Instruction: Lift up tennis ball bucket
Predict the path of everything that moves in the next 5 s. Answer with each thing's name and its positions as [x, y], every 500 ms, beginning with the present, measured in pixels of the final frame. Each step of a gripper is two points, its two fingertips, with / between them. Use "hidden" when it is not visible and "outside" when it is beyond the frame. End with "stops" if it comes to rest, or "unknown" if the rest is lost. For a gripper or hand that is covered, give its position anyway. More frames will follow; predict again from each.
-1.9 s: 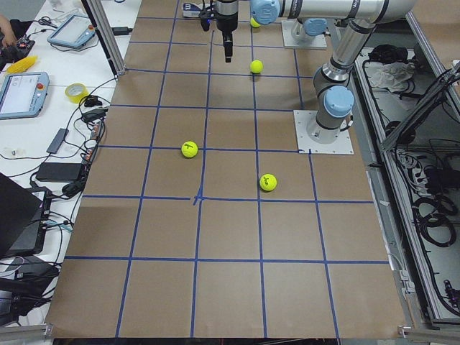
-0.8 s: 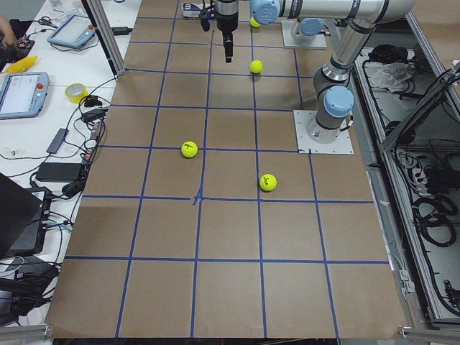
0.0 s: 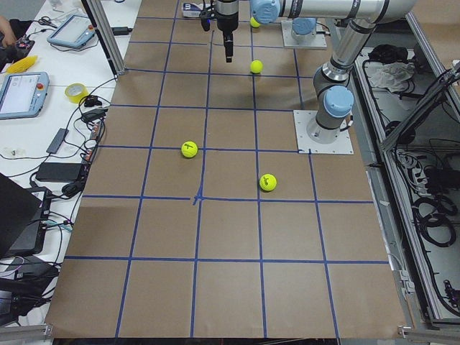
clear tennis ball can: [193, 10] [193, 10] [193, 10] [193, 10] [192, 8] [191, 5] [192, 26] [192, 47] [194, 63] [198, 71] [199, 77]
robot's left gripper: [229, 63]/[227, 49] [229, 63]/[227, 49] [229, 63]/[227, 49] [230, 63]/[227, 49] [230, 63]/[227, 49] [230, 63]/[228, 49] [228, 67]/[226, 53] [224, 82]/[223, 66] [223, 90]/[223, 74] stops
robot's right gripper: outside [179, 9]/[180, 1] [184, 15]/[185, 8] [184, 15]/[186, 9] [183, 11]/[184, 5] [182, 13]/[180, 6] [188, 30]/[183, 22] [195, 51]/[184, 45] [202, 77]/[188, 74] [205, 82]/[191, 80] [209, 82]/[192, 80]

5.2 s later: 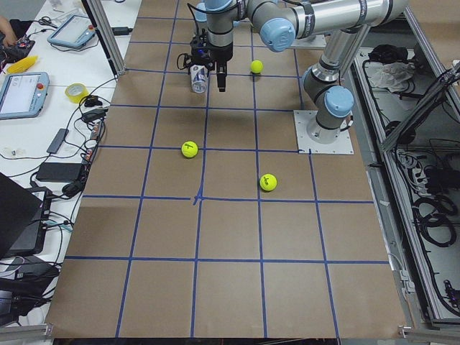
clear tennis ball can: [199, 78] [199, 78] [199, 78] [199, 78] [199, 78] [199, 78] [199, 78] [199, 78] [198, 77] [190, 66] [187, 69]
robot's left gripper: [223, 92]/[223, 74] [220, 87]/[218, 69] [207, 81]/[205, 62] [198, 80]/[196, 61] [197, 86]/[196, 68] [200, 89]/[199, 71] [202, 89]/[200, 72] [203, 85]/[201, 69] [202, 78]/[201, 72] [190, 65]/[189, 63] [181, 60]/[181, 59]
robot's right gripper: [207, 76]/[190, 74] [208, 38]/[191, 33] [219, 2]/outside outside outside outside outside outside stops

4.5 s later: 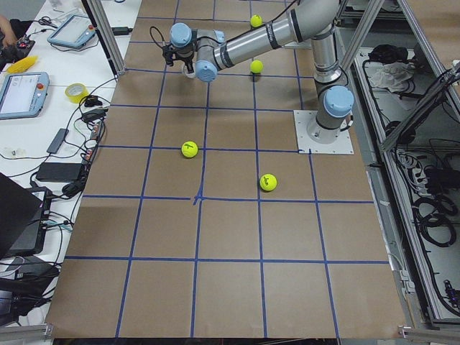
clear tennis ball can: [189, 65] [187, 70] [185, 74] stops
robot's left gripper: [189, 65]/[188, 62] [180, 60]/[180, 59] [185, 66]/[185, 66] [189, 66]/[190, 65] [191, 66]/[191, 66] [190, 66]/[190, 66] [189, 68]/[192, 61] [186, 57]/[193, 45] [189, 46]/[196, 33] [195, 57]/[199, 42] [208, 64]/[210, 49]

